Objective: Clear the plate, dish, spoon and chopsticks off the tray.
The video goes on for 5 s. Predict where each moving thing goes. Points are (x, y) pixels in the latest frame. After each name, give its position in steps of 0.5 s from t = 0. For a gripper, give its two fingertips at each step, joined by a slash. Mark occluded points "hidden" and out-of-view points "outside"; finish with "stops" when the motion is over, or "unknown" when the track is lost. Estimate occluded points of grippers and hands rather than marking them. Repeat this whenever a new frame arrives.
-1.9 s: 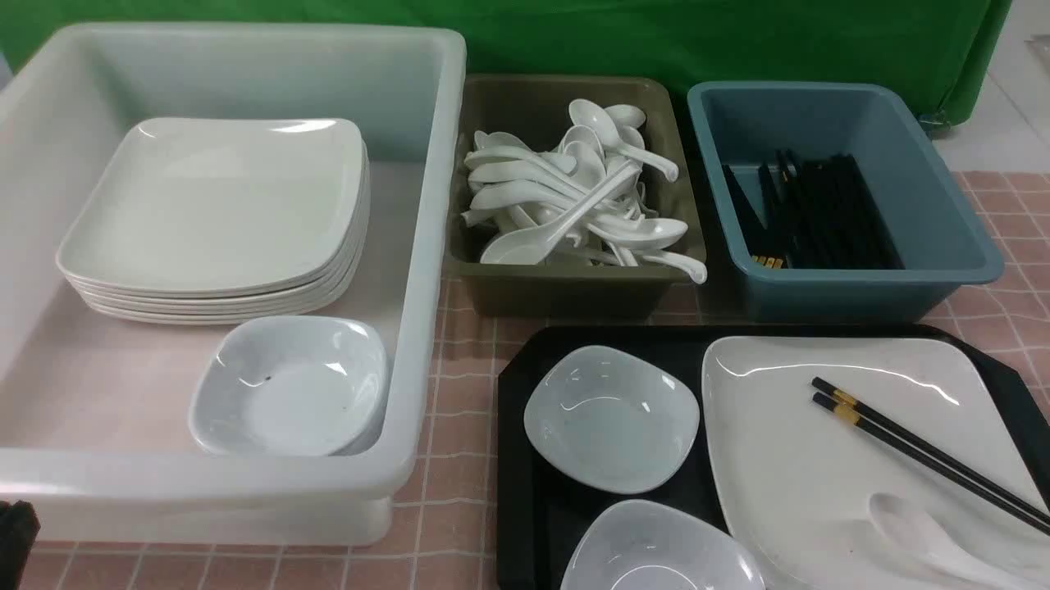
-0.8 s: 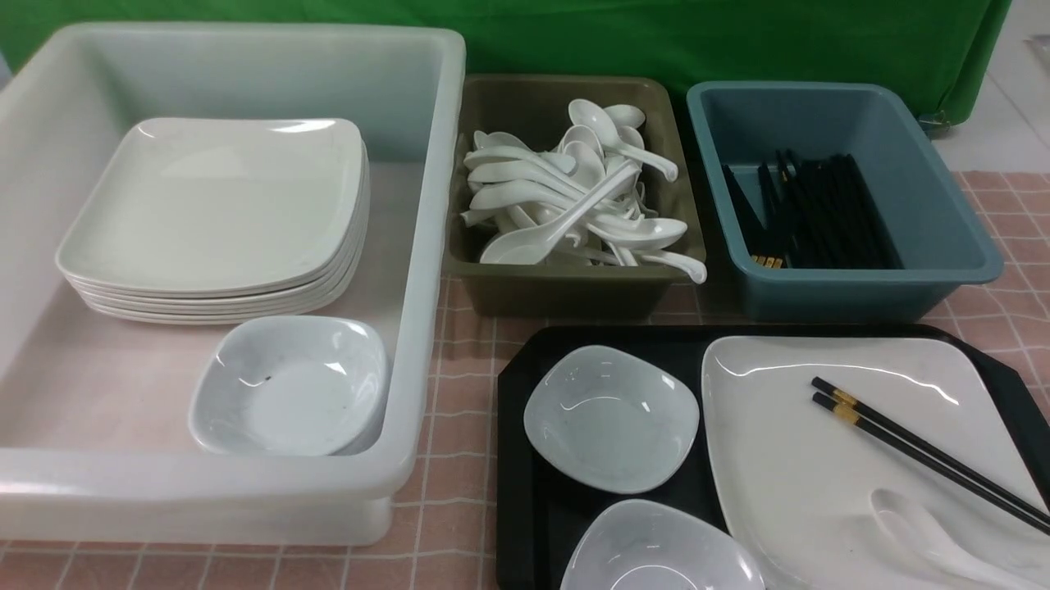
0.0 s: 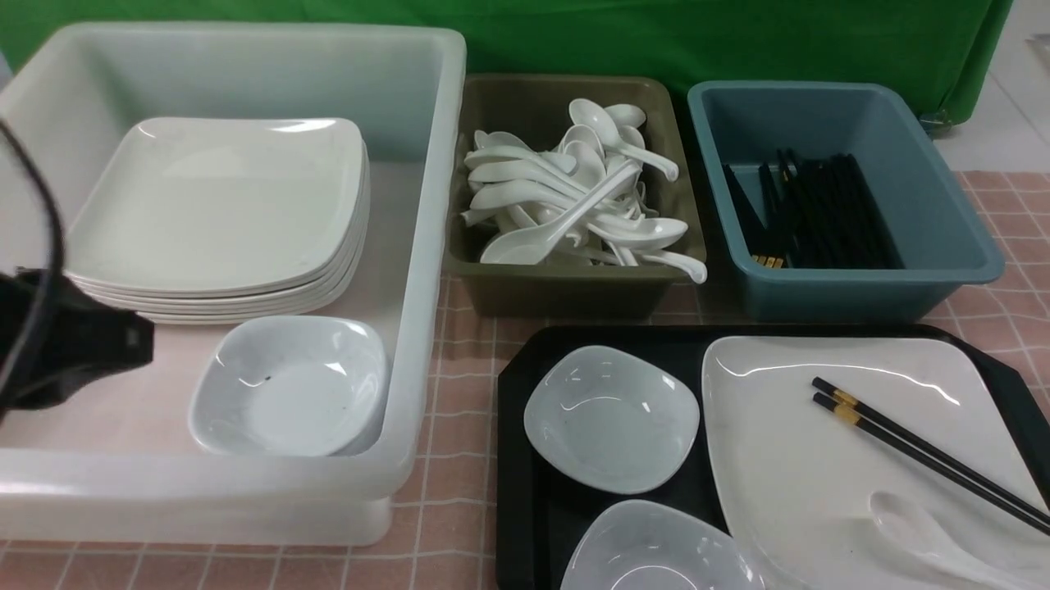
black chopsticks with gold bands: (938, 461) (938, 461) (938, 461) (948, 470) (974, 443) (943, 192) (877, 169) (815, 210) stops
white soup spoon: (948, 549) (948, 549) (948, 549) (929, 558) (933, 566) (917, 559) (912, 557) (912, 558) (912, 560) (916, 560) (915, 551)
robot's left gripper: (131, 338)/(136, 338) (450, 293)/(450, 294) (705, 369)/(705, 369) (700, 374)/(701, 375) (710, 351)/(711, 351) (691, 212)/(692, 212) (668, 121)/(669, 122) (658, 189)/(659, 190) (668, 444)/(669, 445) (681, 513)/(681, 514) (676, 506)/(677, 507)
robot's right gripper: outside (998, 448)/(1008, 443) (861, 413)/(911, 387) (862, 426)/(883, 414) (879, 382)/(895, 372) (896, 77)/(920, 68) (828, 79)/(850, 75) (826, 125)/(883, 116) (895, 494)/(948, 493) (937, 514)/(1029, 522) (911, 530)/(941, 535)

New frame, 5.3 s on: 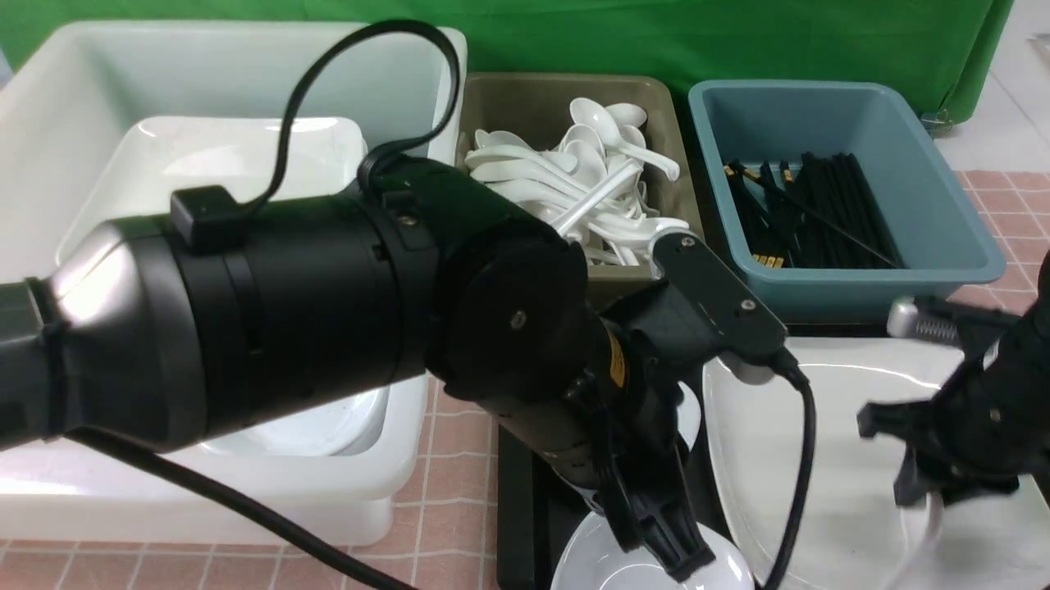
white soup spoon: (911, 538) (758, 193) (637, 159) (573, 193) stops
small white dish: (651, 570) (651, 570) (651, 570) (651, 570) (651, 570) (651, 570) (658, 546) (653, 513) (454, 438) (254, 362) (290, 380)
robot's left gripper: (662, 487)/(663, 488) (528, 174)/(529, 174) (491, 144)/(492, 145) (539, 229)/(540, 229) (635, 504)/(638, 507) (568, 517)/(611, 556) (597, 543)/(615, 557) (605, 439)/(608, 441) (206, 218)/(210, 218) (187, 323)/(205, 326) (312, 186)/(332, 191)
robot's right gripper: (900, 495)/(927, 500) (783, 96)/(804, 106) (597, 107)/(619, 115) (685, 89)/(728, 91) (894, 293)/(898, 291) (961, 473)/(964, 471) (957, 454)/(960, 451) (916, 394)/(919, 391) (626, 396)/(628, 391) (585, 422)/(587, 417) (963, 314)/(967, 311)

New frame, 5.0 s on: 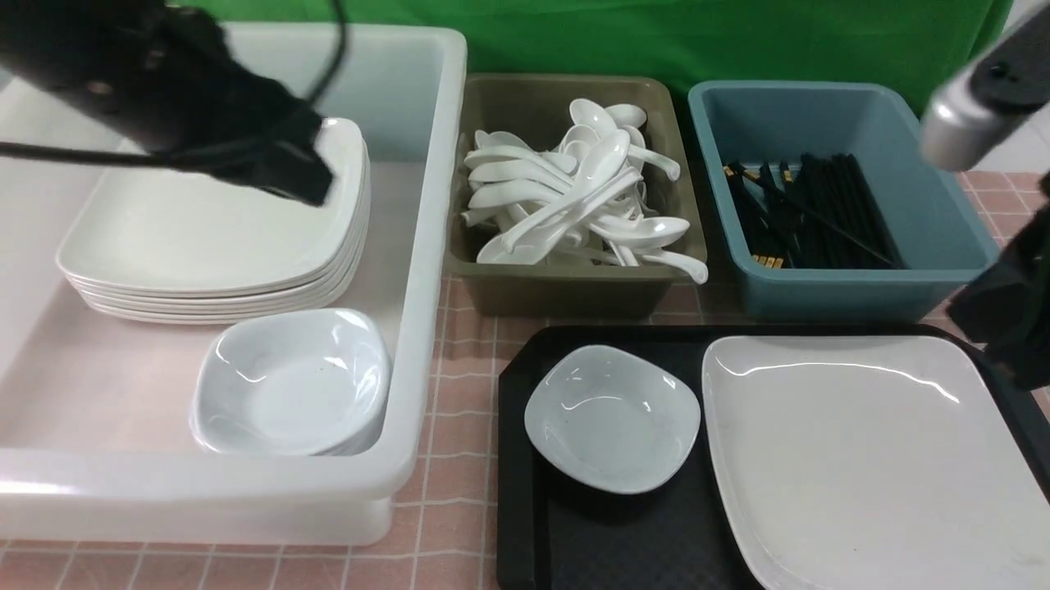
small white dish: (612, 418) (612, 418) (612, 418) (563, 310) (484, 151) (408, 238) (331, 326) (285, 379) (285, 379) hidden hidden
large white square plate: (886, 475) (886, 475) (886, 475) (886, 475) (886, 475) (886, 475) (886, 475) (886, 475) (886, 475) (889, 477) (874, 455)
robot's left gripper: (312, 186)/(332, 191) (628, 455)/(640, 476) (618, 450)/(647, 514) (627, 452)/(637, 469) (557, 127)/(561, 130) (304, 302)/(308, 304) (324, 340)/(369, 365) (654, 306)/(658, 307) (691, 360)/(736, 375) (716, 359)/(760, 372) (743, 348)/(754, 352)
robot's right gripper: (963, 314)/(967, 311) (1042, 360)/(1046, 357) (1038, 370)/(1043, 367) (1039, 354)/(1043, 351) (941, 224)/(943, 220) (619, 280)/(622, 277) (676, 218)/(679, 215) outside outside outside outside

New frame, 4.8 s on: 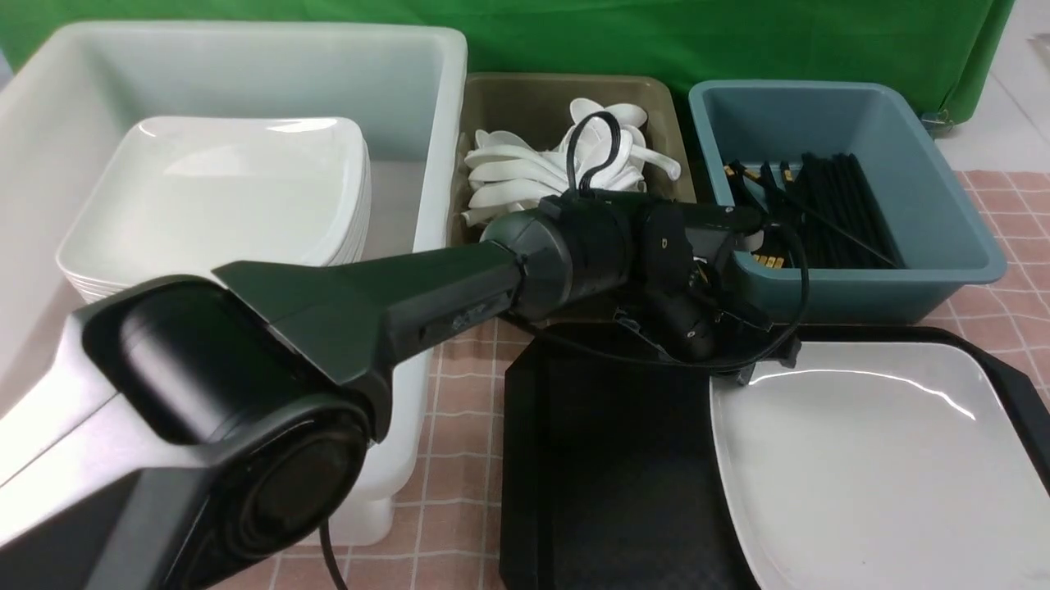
large white square plate: (894, 480) (843, 418) (718, 195) (303, 56) (180, 114) (187, 156) (203, 182) (213, 198) stops
robot's left gripper: (732, 368)/(751, 373) (765, 256)/(768, 257) (655, 33)/(658, 33) outside outside (34, 167)/(41, 161) outside/(57, 161) outside (32, 315)/(32, 315) (120, 468)/(122, 468) (132, 487)/(134, 487)
robot's right gripper: outside outside outside (675, 63)/(678, 60) (532, 163)/(535, 161) (507, 101)/(511, 99) (522, 126)/(526, 124) outside outside outside outside

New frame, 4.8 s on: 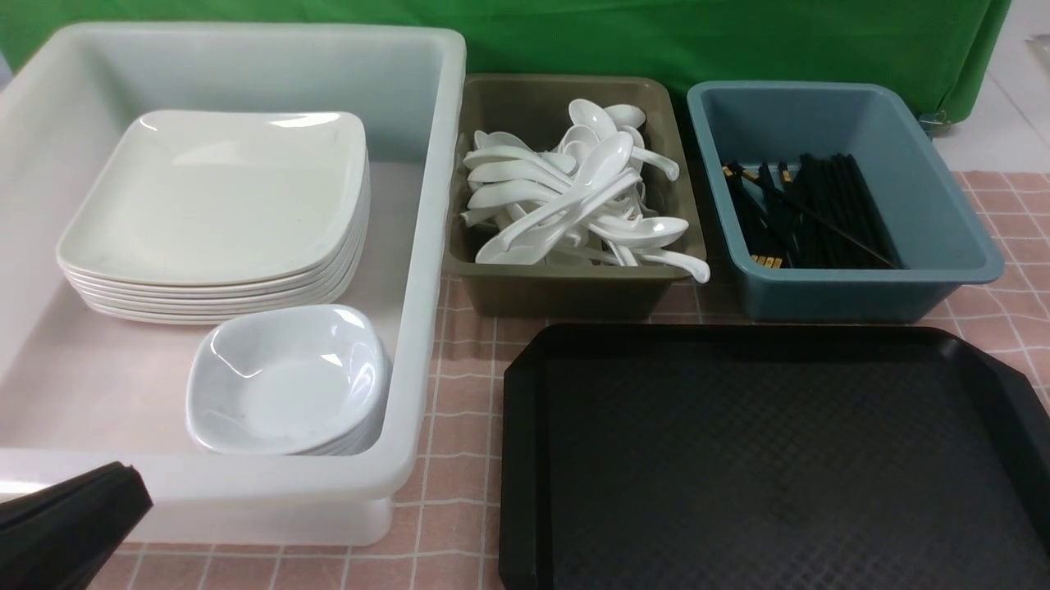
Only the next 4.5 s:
robot's left gripper: (133, 486)/(134, 487) (94, 465)/(95, 466) (17, 509)/(19, 509) (24, 519)/(27, 519) stops

